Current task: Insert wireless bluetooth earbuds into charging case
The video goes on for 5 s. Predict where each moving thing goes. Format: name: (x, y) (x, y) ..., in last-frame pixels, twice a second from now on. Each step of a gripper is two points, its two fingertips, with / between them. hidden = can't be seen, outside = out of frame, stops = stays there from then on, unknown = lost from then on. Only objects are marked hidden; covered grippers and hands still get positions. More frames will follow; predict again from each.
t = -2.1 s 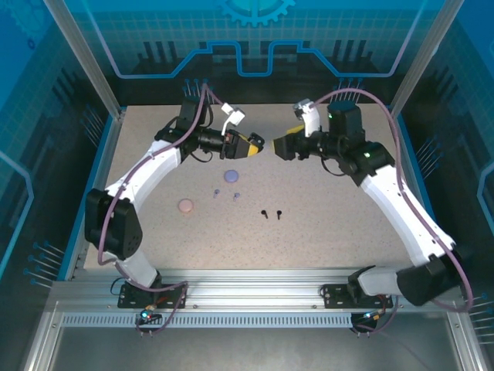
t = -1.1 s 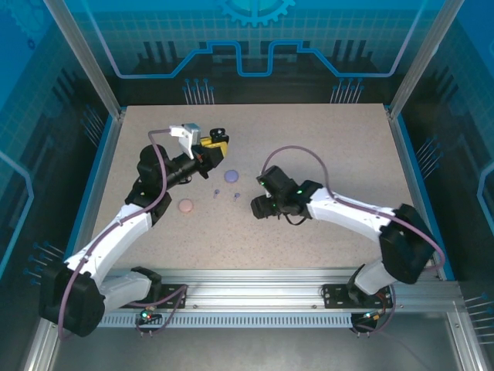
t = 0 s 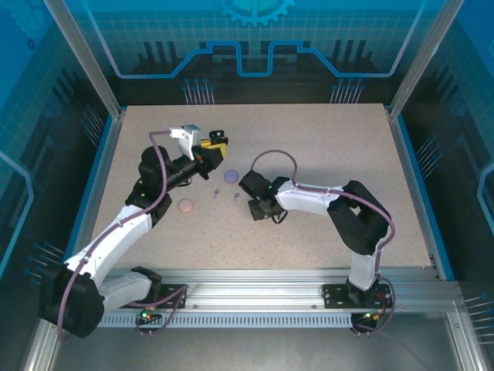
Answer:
black charging case: (218, 138) (220, 139) (221, 141) (223, 141) (228, 140) (242, 143) (254, 146) stops
robot's left gripper: (218, 141)/(223, 143) (220, 142)/(224, 145) (220, 143)/(225, 145) (222, 144)/(226, 146) (227, 142)/(231, 146) (243, 143)/(247, 148) (255, 141)/(259, 147) (259, 143)/(263, 149) stops
robot's right gripper: (260, 211)/(270, 209) (261, 212)/(269, 210) (261, 212)/(267, 210) (263, 211)/(266, 210) (268, 174)/(271, 174) (276, 128)/(279, 127) (268, 130)/(270, 129) (262, 133)/(264, 132) (259, 136)/(260, 135) (258, 138)/(259, 138) (257, 144)/(260, 142)

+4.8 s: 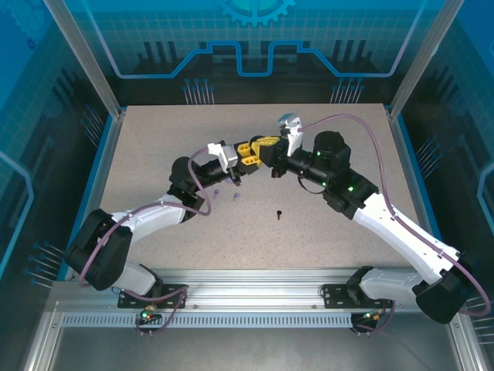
black charging case: (257, 145) (257, 143) (257, 146) (253, 147) (248, 148) (245, 150) (245, 150) (245, 150) (245, 150) (250, 153) (256, 153)
black earbud: hidden hidden (254, 150) (249, 151) (245, 152) (242, 154) (242, 154) (242, 154) (242, 154) (247, 157) (253, 157)
robot's left gripper: (259, 143)/(263, 149) (259, 142)/(262, 148) (257, 144)/(261, 150) (249, 144)/(252, 150) (247, 147)/(251, 153) (245, 148)/(249, 154) (245, 148)/(249, 154) (245, 148)/(249, 154) (245, 149)/(249, 155) (249, 151)/(253, 157) (257, 152)/(261, 158)
robot's right gripper: (258, 142)/(259, 142) (254, 144)/(267, 137) (289, 128)/(308, 126) (288, 183)/(304, 186) (276, 205)/(287, 206) (278, 209)/(286, 210) (279, 211)/(286, 212) (279, 211)/(284, 211) (278, 197)/(282, 198) (286, 150)/(289, 151) (280, 131)/(284, 132)

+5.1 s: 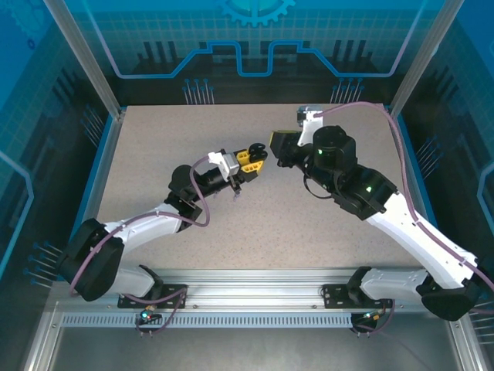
black charging case: (258, 153) (259, 152) (259, 152) hidden hidden (262, 155) (262, 156) (265, 160) (276, 165) (300, 175) (303, 184)
robot's left gripper: (258, 151)/(261, 157) (259, 151)/(262, 157) (259, 151)/(263, 157) (259, 150)/(262, 156) (260, 151)/(264, 157) (261, 151)/(264, 157) (262, 154)/(266, 160) (266, 160)/(269, 166) (271, 155)/(275, 160) (299, 176)/(302, 179) (302, 186)/(306, 187)
robot's right gripper: (276, 133)/(280, 133) (265, 141)/(269, 141) (264, 144)/(267, 144) (262, 146)/(264, 146) (257, 145)/(274, 143) (271, 117)/(289, 118) (257, 127)/(262, 127) (274, 152)/(277, 152) (315, 154)/(328, 159) (327, 177)/(341, 184) (328, 180)/(343, 187)

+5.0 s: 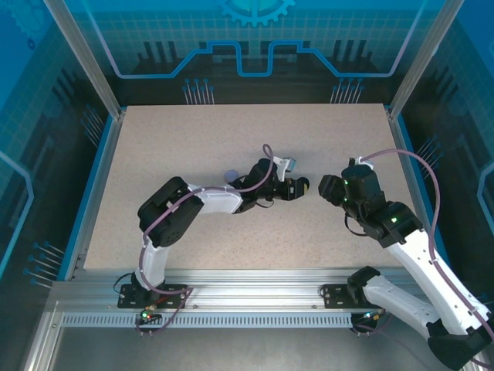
black charging case: (303, 184) (300, 194) (298, 199) (298, 199) (298, 199) (296, 199) (296, 199) hidden hidden hidden hidden
robot's left gripper: (302, 186)/(306, 187) (300, 196)/(304, 196) (297, 199)/(302, 199) (294, 198)/(301, 199) (278, 169)/(287, 169) (216, 145)/(228, 143) (177, 135)/(199, 129) (167, 130)/(189, 122) stops
robot's right gripper: (328, 180)/(343, 187) (326, 180)/(340, 187) (325, 179)/(340, 186) (324, 174)/(342, 183) (317, 172)/(336, 181) (263, 166)/(284, 170) (221, 166)/(240, 159) (223, 176)/(239, 167) (222, 178)/(237, 169) stops

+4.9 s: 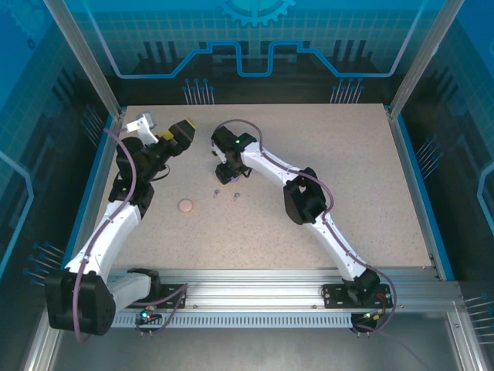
purple charging case: (232, 175) (232, 175) (249, 145) hidden hidden hidden hidden hidden hidden (279, 146) (269, 141)
robot's left gripper: (170, 129)/(188, 120) (172, 130)/(191, 122) (189, 131)/(206, 126) (224, 137)/(239, 137) (253, 147)/(267, 152) (269, 147)/(278, 153) (273, 141)/(280, 146) (278, 142)/(282, 145) (282, 143)/(283, 145) (281, 145)/(283, 146) (263, 135)/(264, 136)
robot's right gripper: (226, 178)/(238, 171) (227, 177)/(236, 171) (246, 141)/(258, 141) (273, 136)/(284, 142) (288, 138)/(296, 147) (288, 138)/(297, 147) (285, 139)/(293, 148) (284, 138)/(293, 147) (284, 137)/(293, 146) (285, 130)/(301, 145) (290, 131)/(308, 137)

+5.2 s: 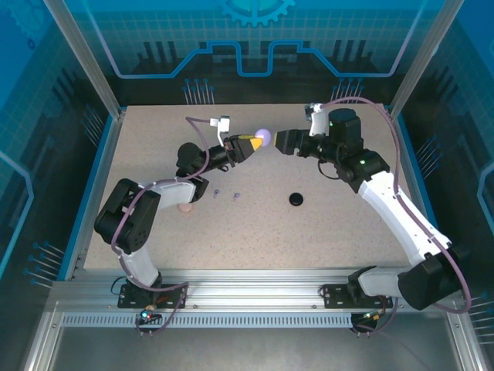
robot's left gripper: (260, 135)/(261, 136) (262, 139)/(262, 140) (260, 138)/(261, 140) (259, 136)/(260, 138) (260, 139)/(260, 141) (260, 139)/(260, 141) (261, 139)/(260, 141) (260, 138)/(260, 140) (261, 137)/(261, 142) (246, 123)/(246, 129) (249, 119)/(252, 127)
robot's right gripper: (278, 135)/(294, 136) (268, 139)/(283, 138) (280, 134)/(294, 137) (286, 132)/(298, 136) (276, 137)/(285, 138) (275, 138)/(283, 139) (272, 141)/(278, 142) (272, 139)/(272, 139) (273, 137)/(273, 137) (278, 130)/(278, 130) (271, 132)/(271, 132)

